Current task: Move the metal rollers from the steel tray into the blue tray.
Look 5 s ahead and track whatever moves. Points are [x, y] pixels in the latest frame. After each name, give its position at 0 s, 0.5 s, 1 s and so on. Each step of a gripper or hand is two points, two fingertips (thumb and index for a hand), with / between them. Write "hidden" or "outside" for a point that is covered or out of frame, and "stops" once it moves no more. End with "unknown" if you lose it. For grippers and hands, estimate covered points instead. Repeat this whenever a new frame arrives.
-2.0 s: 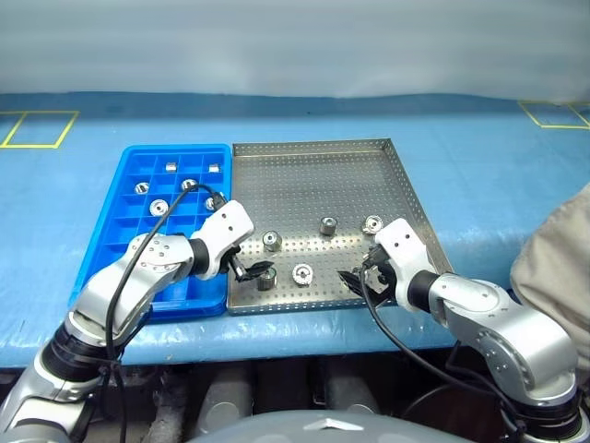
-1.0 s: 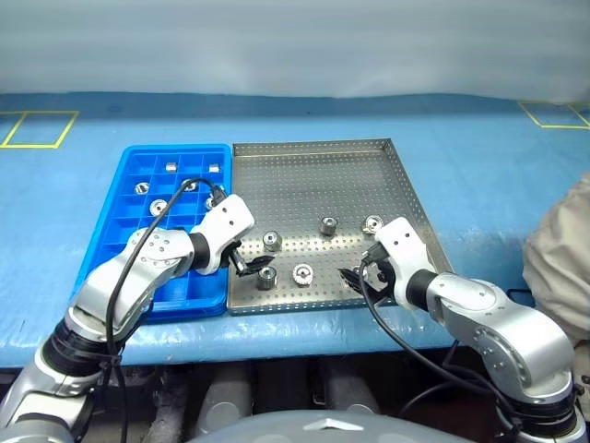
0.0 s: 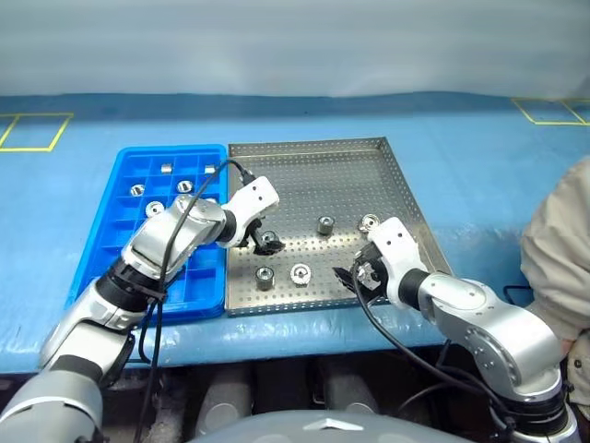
metal roller: [269, 241] [267, 242] [239, 231] [176, 206] hidden hidden hidden [108, 241] [105, 243] [109, 240] [126, 230]
metal roller: [301, 274] [298, 273] [300, 273] [304, 272] hidden [309, 271] [296, 271] [290, 271] [289, 271] [283, 208] [211, 200]
metal roller: [325, 225] [322, 224] [322, 224] hidden [337, 227] hidden [319, 223] [313, 221] [311, 221] [313, 222] [333, 226]
metal roller: [369, 223] [365, 222] [367, 222] [374, 225] [381, 227] [379, 226] [361, 221] [355, 218] [352, 217] [356, 218] [377, 225]
metal roller: [357, 273] [354, 272] [353, 271] hidden hidden hidden [348, 271] [345, 268] [342, 268] [343, 271] hidden
left gripper: [285, 245]/[265, 220] [276, 247]/[262, 229] [248, 235]/[234, 224] [185, 207]/[168, 201] [142, 215]/[122, 214] [166, 210]/[114, 207] [282, 235]/[263, 204] [305, 281]/[289, 254] [295, 278]/[286, 263] [290, 215]/[278, 199] [204, 217]/[185, 210]
right gripper: [333, 268]/[365, 244] [330, 271]/[364, 249] [311, 269]/[344, 245] [269, 265]/[297, 231] [249, 268]/[277, 232] [267, 258]/[299, 227] [316, 259]/[352, 241] [324, 268]/[361, 249] [314, 276]/[350, 257] [297, 268]/[331, 243] [270, 272]/[296, 237]
human hand: [546, 362]/[530, 341] [521, 356]/[499, 332] [515, 360]/[492, 335] [518, 371]/[493, 346] [522, 382]/[496, 357] [519, 377]/[494, 353] [510, 358]/[485, 331] [498, 352]/[474, 330] [497, 348]/[473, 328] [501, 351]/[478, 327] [520, 375]/[498, 349]

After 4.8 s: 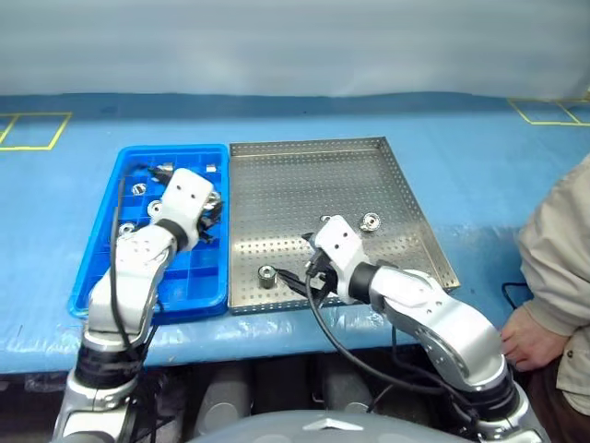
metal roller: [126, 230] hidden hidden hidden [120, 234] [119, 234] hidden [152, 217] hidden hidden [142, 221]
metal roller: [211, 200] hidden hidden hidden hidden hidden hidden [167, 251] hidden hidden [161, 256]
metal roller: [266, 276] [279, 274] [275, 275] [270, 276] [263, 277] [263, 280] [248, 203] [169, 221] [143, 248] [134, 271] [123, 279]
metal roller: [326, 224] [343, 228] [338, 226] [332, 225] [323, 223] [322, 223] [323, 223] [342, 227] [352, 227] [359, 226] [336, 226]
metal roller: [370, 222] [387, 228] [382, 226] [375, 224] [365, 221] [365, 221] [367, 221] [386, 228] [394, 231] [398, 233] [385, 227]
left gripper: [221, 203]/[204, 193] [177, 239]/[158, 234] [233, 237]/[211, 219] [288, 250]/[267, 218] [280, 287]/[268, 252] [267, 289]/[261, 267] [258, 211]/[241, 198] [181, 226]/[159, 219] [199, 227]/[167, 218] [245, 218]/[202, 205] [302, 246]/[265, 220]
right gripper: [274, 269]/[301, 236] [264, 276]/[287, 239] [281, 277]/[308, 245] [297, 279]/[327, 251] [302, 275]/[336, 251] [301, 273]/[335, 249] [288, 271]/[319, 242] [246, 276]/[266, 235] [253, 259]/[277, 224] [274, 235]/[307, 211] [310, 217]/[345, 208]
human hand: [516, 367]/[494, 342] [526, 387]/[503, 359] [525, 381]/[502, 353] [521, 373]/[499, 345] [510, 360]/[484, 336] [510, 359]/[484, 334] [511, 360]/[488, 334] [525, 384]/[501, 358] [531, 394]/[506, 368] [533, 399]/[508, 373] [525, 384]/[500, 359]

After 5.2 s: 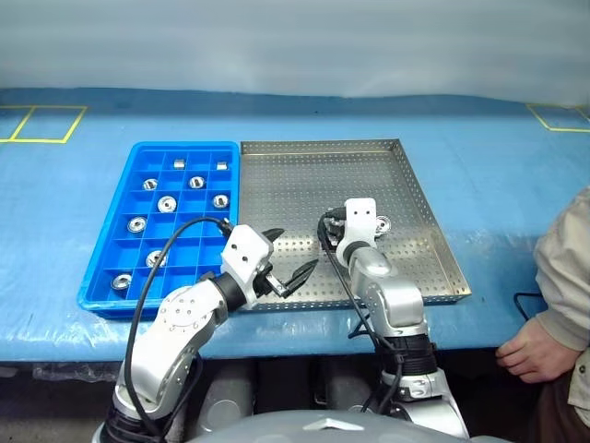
metal roller: [136, 224] [135, 225] [159, 213] [181, 205] [202, 197] [164, 210] [117, 234] [124, 232] [124, 231] [147, 219] [173, 207]
metal roller: [156, 259] [154, 260] [175, 247] [193, 240] [211, 232] [178, 246] [137, 269] [143, 267] [144, 266] hidden [191, 240]
metal roller: [121, 281] [120, 282] hidden hidden hidden [145, 264] [103, 293] [109, 291] [110, 290] [129, 275] [154, 259]
metal roller: [336, 226] hidden [262, 184] [257, 195] [253, 207] hidden [169, 237] [174, 235] [175, 235] [195, 227] [218, 219]
metal roller: [380, 225] [379, 224] [401, 234] [421, 247] [442, 260] hidden [367, 220] [371, 222] [366, 222] [292, 197] [256, 209]
metal roller: hidden hidden hidden hidden [419, 312] hidden [350, 275] [355, 276] [356, 276] hidden [395, 293]
left gripper: [318, 259]/[284, 230] [293, 238]/[256, 217] [211, 221]/[159, 224] [216, 221]/[165, 218] [222, 221]/[172, 212] [292, 231]/[252, 213] [331, 261]/[297, 231] [325, 269]/[292, 238] [304, 249]/[268, 225] [262, 244]/[220, 226] [239, 255]/[192, 239]
right gripper: [322, 220]/[354, 213] [316, 209]/[338, 203] [255, 189]/[272, 177] [253, 188]/[276, 173] [252, 186]/[280, 170] [321, 182]/[361, 174] [344, 200]/[385, 195] [348, 211]/[387, 209] [355, 219]/[379, 216] [282, 200]/[301, 190] [248, 215]/[266, 203]
human hand: [521, 377]/[496, 353] [520, 376]/[496, 352] [537, 406]/[513, 378] outside outside [541, 420]/[518, 389] [510, 366]/[485, 344] [514, 371]/[490, 347] [515, 372]/[490, 348] [531, 396]/[505, 369] [546, 423]/[522, 397]

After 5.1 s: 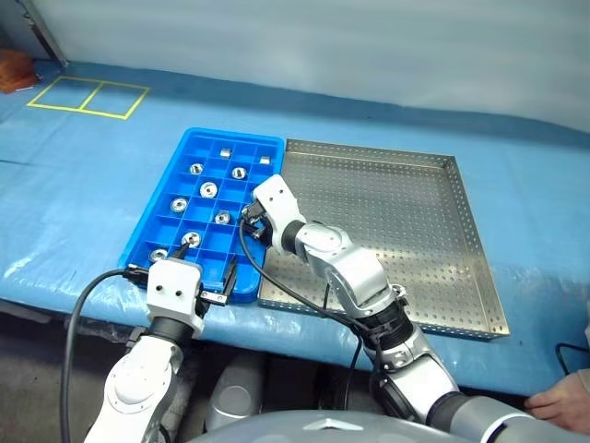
metal roller: [179, 205] [189, 201] [161, 214] [122, 232] [125, 231] [138, 223] [183, 205] [244, 188] [262, 186] [250, 187] [222, 192]
metal roller: [191, 240] [200, 237] [176, 249] [141, 267] [144, 266] [155, 258] [195, 240] [248, 223] [263, 221] [253, 221] [248, 210]
metal roller: [159, 256] hidden hidden [107, 291] [110, 290] [122, 280] [163, 254] [216, 229] [233, 224] [221, 227] [197, 236]
metal roller: [222, 218] [231, 215] [207, 224] [173, 236] [175, 235] [187, 230] [228, 217] [278, 209] hidden [292, 209] hidden
metal roller: [251, 214] [251, 236] [231, 248] [205, 256] [206, 255] [216, 251] [242, 245] hidden hidden hidden [284, 238]
metal roller: [395, 293] [403, 299] [383, 290] [353, 276] [353, 270] [327, 247] [259, 218] [244, 241] [267, 239] [263, 249] [241, 253]
left gripper: [235, 258]/[188, 243] [244, 253]/[199, 235] [282, 269]/[244, 241] [324, 298]/[296, 259] [319, 305]/[290, 268] [283, 268]/[245, 246] [213, 254]/[162, 250] [202, 262]/[148, 264] [217, 254]/[165, 250] [230, 250]/[183, 240] [242, 251]/[197, 235]
right gripper: [243, 220]/[261, 208] [245, 236]/[270, 215] [288, 241]/[323, 222] [344, 250]/[383, 240] [337, 273]/[366, 261] [318, 252]/[337, 240] [252, 227]/[268, 212] [236, 250]/[253, 234] [259, 248]/[278, 228] [261, 254]/[291, 222] [270, 257]/[300, 225]
human hand: [549, 428]/[525, 403] [555, 439]/[531, 414] [538, 411]/[515, 386] [514, 371]/[492, 346] [516, 371]/[492, 348] [523, 385]/[499, 361] [543, 420]/[520, 393] outside outside [302, 200]/[301, 191] [272, 194]/[275, 177]

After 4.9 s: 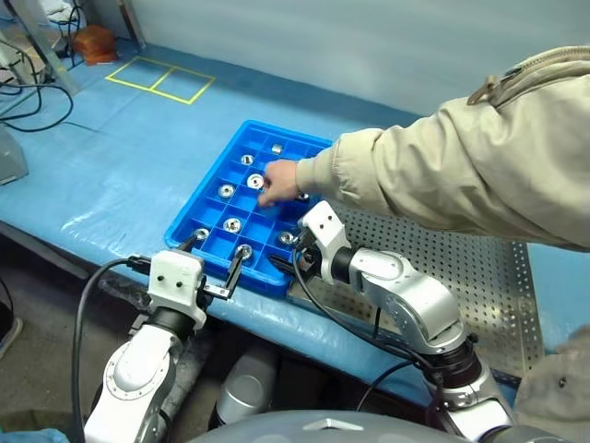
metal roller: [226, 191] [209, 195] [199, 198] [187, 201] [177, 205] [168, 209] [153, 216] [138, 223] [136, 224] [140, 221] [169, 210]
metal roller: [232, 225] [310, 151] hidden hidden hidden [391, 248] [380, 244] [369, 240] [365, 239] [371, 239] hidden
metal roller: [200, 234] [185, 241] [177, 245] [166, 251] [156, 256] [147, 261] [134, 270] [122, 279] [120, 280] [123, 277] [149, 262]
metal roller: hidden hidden hidden hidden hidden hidden hidden [321, 236] [309, 233] [294, 202] [274, 191]
metal roller: [287, 238] [272, 239] [264, 240] [255, 241] [247, 243] [242, 244] hidden hidden hidden hidden hidden
metal roller: [243, 252] [230, 256] [223, 258] [213, 261] hidden hidden hidden [176, 281] [175, 281] [177, 279] hidden
left gripper: [242, 251]/[196, 235] [245, 251]/[200, 235] [247, 252]/[202, 234] [249, 253]/[205, 235] [249, 251]/[205, 234] [251, 249]/[208, 232] [264, 248]/[223, 228] [277, 246]/[239, 224] [281, 251]/[244, 230] [259, 248]/[218, 235] [240, 244]/[195, 237]
right gripper: [269, 257]/[300, 224] [271, 257]/[301, 226] [270, 256]/[301, 226] [267, 257]/[296, 230] [264, 258]/[293, 231] [265, 255]/[295, 230] [280, 244]/[314, 225] [296, 234]/[333, 220] [294, 234]/[320, 222] [285, 207]/[303, 196] [266, 198]/[283, 185]
human hand: [261, 204]/[264, 187] [316, 156]/[318, 136] outside [346, 240]/[346, 230] [363, 242]/[361, 228] [397, 262]/[389, 243] [450, 272]/[437, 250] [502, 281]/[485, 258] [498, 277]/[483, 255] [502, 281]/[488, 258] [533, 315]/[521, 292]

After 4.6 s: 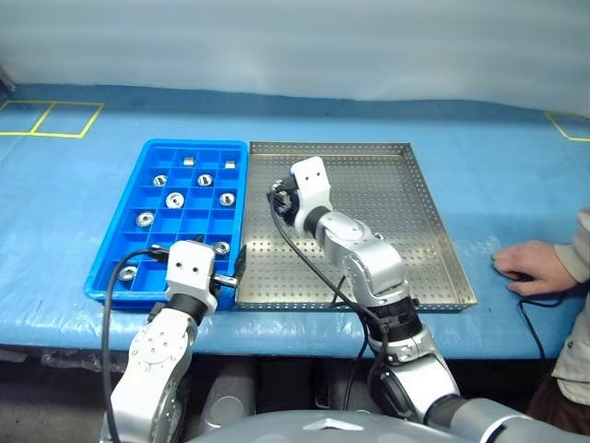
metal roller: [145, 219] [175, 208] [206, 197] [222, 192] [194, 202] [113, 239] [87, 257] [65, 275] [66, 273] [69, 271] [62, 278]
metal roller: hidden hidden hidden [443, 283] [419, 269] [350, 236] [320, 219] [278, 182] hidden hidden [287, 195]
metal roller: [127, 273] [155, 259] [182, 244] [198, 235] hidden [99, 299] [78, 321] [60, 341] [61, 340] [63, 338] [58, 346]
metal roller: [279, 187] [272, 192] [265, 197] [261, 202] [242, 215] [169, 237] [148, 251] [129, 263] [131, 262] [133, 260] [127, 265]
metal roller: [221, 248] hidden hidden hidden [275, 240] hidden [178, 271] [161, 281] [163, 280] [164, 278] [159, 283]
metal roller: hidden hidden hidden [240, 253] [233, 256] hidden [139, 311] [123, 325] [124, 324] [126, 322] [122, 328]
left gripper: [245, 245]/[202, 236] [238, 244]/[193, 237] [232, 244]/[185, 237] [232, 243]/[184, 235] [258, 233]/[214, 217] [307, 215]/[275, 186] [338, 236]/[315, 202] [339, 236]/[316, 203] [335, 227]/[308, 197] [331, 184]/[299, 162] [319, 170]/[281, 154]
right gripper: [271, 195]/[289, 182] [265, 199]/[281, 186] [258, 204]/[274, 190] [255, 206]/[276, 189] [274, 205]/[306, 188] [333, 227]/[372, 217] [348, 245]/[391, 240] [354, 245]/[399, 243] [348, 241]/[393, 239] stops
human hand: [508, 286]/[494, 263] [539, 322]/[527, 299] [570, 359]/[560, 335] [587, 378]/[578, 353] [544, 334]/[533, 311] [392, 207]/[375, 195] [328, 226]/[308, 215] [288, 181]/[269, 172] [303, 189]/[277, 166] [482, 249]/[468, 239] [471, 249]/[463, 240]

